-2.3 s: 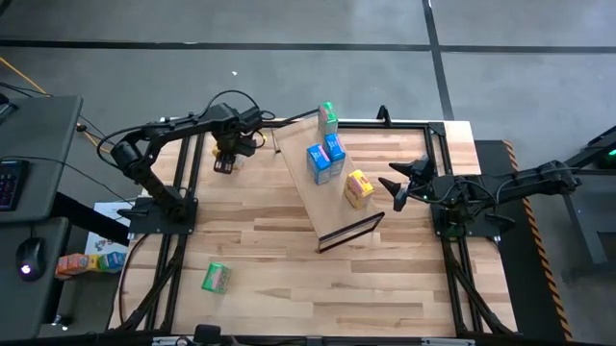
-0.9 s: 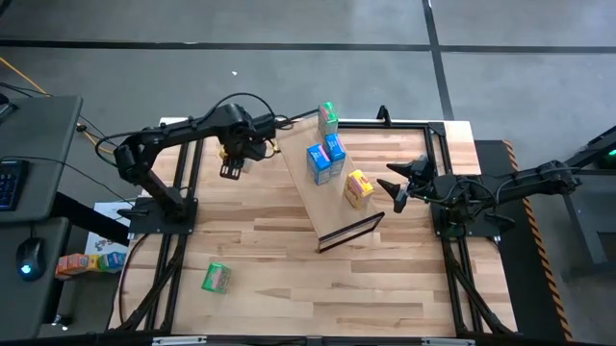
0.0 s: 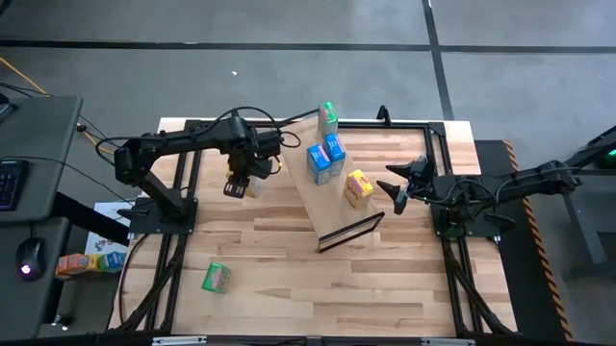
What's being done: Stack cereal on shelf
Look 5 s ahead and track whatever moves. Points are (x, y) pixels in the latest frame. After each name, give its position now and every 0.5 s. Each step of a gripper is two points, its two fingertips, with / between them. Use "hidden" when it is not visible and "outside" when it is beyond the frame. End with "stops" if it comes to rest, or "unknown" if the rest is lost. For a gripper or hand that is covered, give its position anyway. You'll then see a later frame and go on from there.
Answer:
yellow cereal box: (244, 183) (248, 194) (247, 208) (254, 214) (268, 216) (284, 222) (286, 225) (284, 228) (282, 227) (287, 225) (306, 225)
robot's left gripper: (244, 175)/(241, 183) (246, 185)/(244, 193) (239, 201)/(237, 209) (249, 202)/(245, 209) (257, 210)/(253, 217) (276, 213)/(273, 222) (276, 217)/(274, 226) (278, 219)/(275, 229) (279, 219)/(276, 228) (280, 216)/(275, 230) (266, 206)/(258, 228)
robot's right gripper: (377, 181)/(385, 167) (375, 186)/(382, 172) (371, 200)/(372, 182) (377, 202)/(375, 184) (363, 218)/(359, 196) (324, 237)/(329, 213) (294, 242)/(302, 219) (289, 239)/(296, 217) (289, 236)/(293, 220) (291, 233)/(294, 221) (314, 235)/(316, 224)

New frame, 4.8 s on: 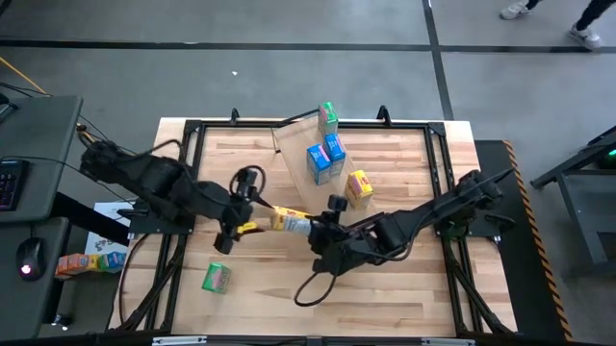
yellow cereal box: (293, 221) (325, 231) (322, 235) (285, 244) (298, 235) (294, 229) (292, 226) stops
robot's left gripper: (272, 207)/(265, 228) (265, 210)/(259, 231) (260, 220)/(253, 240) (261, 224)/(254, 243) (261, 217)/(256, 238) (259, 222)/(252, 242) (274, 219)/(269, 240) (279, 219)/(274, 241) (284, 210)/(281, 232) (284, 213)/(283, 226) (276, 213)/(274, 224)
robot's right gripper: (303, 229)/(305, 219) (334, 238)/(338, 228) (329, 244)/(334, 233) (290, 249)/(292, 238) (306, 244)/(310, 234) (296, 238)/(297, 227) (292, 238)/(293, 227) (293, 238)/(293, 227) (292, 239)/(293, 228) (293, 235)/(295, 222) (297, 245)/(301, 222)

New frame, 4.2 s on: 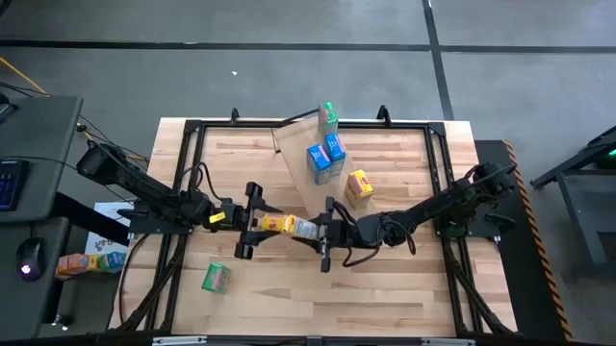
yellow cereal box: (290, 227) (288, 226) (287, 225) (286, 226) (288, 227) (289, 227) (301, 222) (319, 211) (322, 198) stops
robot's left gripper: (284, 212)/(281, 231) (283, 212)/(282, 224) (273, 211)/(271, 222) (283, 220)/(282, 231) (286, 222)/(284, 233) (284, 219)/(281, 234) (261, 212)/(257, 228) (257, 200)/(255, 216) stops
robot's right gripper: (292, 239)/(293, 228) (294, 238)/(298, 218) (296, 242)/(300, 219) (290, 235)/(297, 213) (291, 234)/(297, 214) (293, 232)/(295, 223) (304, 245)/(306, 236) (321, 220)/(327, 214) (322, 206)/(329, 201) stops

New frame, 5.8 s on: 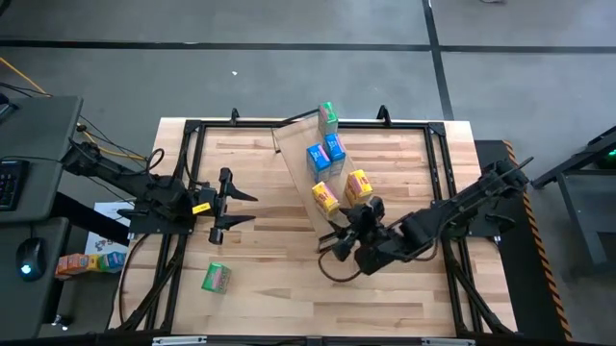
green cereal box: (217, 278) (217, 278) (217, 278) (217, 278) (217, 278) (217, 278) (217, 278) (217, 278) (217, 278) (217, 277) (231, 259)
robot's left gripper: (258, 201)/(256, 217) (258, 202)/(256, 217) (259, 175)/(260, 189) (250, 173)/(248, 187) (248, 220)/(243, 236) (225, 241)/(233, 252) (206, 257)/(218, 268) (206, 264)/(219, 275) (207, 267)/(221, 278) (211, 270)/(219, 278) (228, 251)/(232, 258)
robot's right gripper: (329, 220)/(338, 209) (342, 207)/(348, 198) (360, 164)/(360, 163) (378, 141)/(379, 140) (382, 140)/(389, 134) (383, 141)/(392, 134) stops

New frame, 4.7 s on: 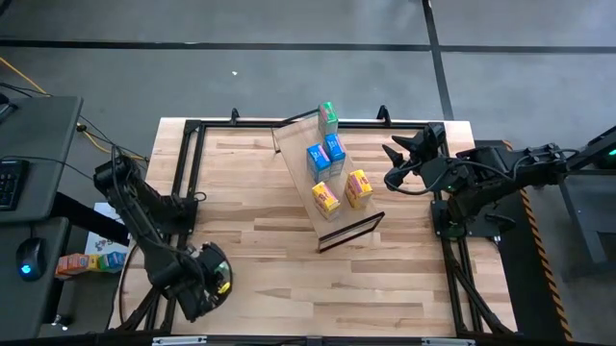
green cereal box: (218, 277) (242, 237) (270, 156) (286, 137) (292, 136) stops
robot's left gripper: (215, 268)/(220, 275) (235, 233)/(239, 240) (260, 153)/(265, 161) (279, 125)/(284, 132) (285, 127)/(289, 133) (287, 128)/(292, 135) (290, 122)/(297, 133) (276, 104)/(283, 114) (270, 117)/(270, 117) (276, 129)/(276, 129) (281, 141)/(281, 141)
robot's right gripper: (383, 145)/(391, 138) (383, 146)/(391, 138) (376, 152)/(384, 144) stops

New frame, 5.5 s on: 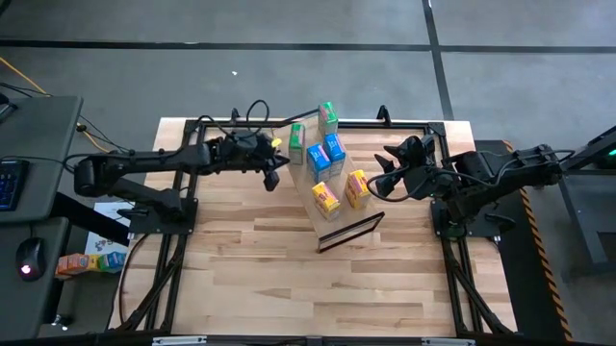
robot's left gripper: (289, 160)/(289, 160) (291, 163)/(291, 163) (299, 157)/(299, 157) (304, 150)/(304, 150) (288, 153)/(288, 153) (294, 153)/(294, 153) (291, 149)/(291, 149) (294, 148)/(294, 148) (292, 141)/(292, 141) (265, 165)/(265, 165) (251, 194)/(251, 194)

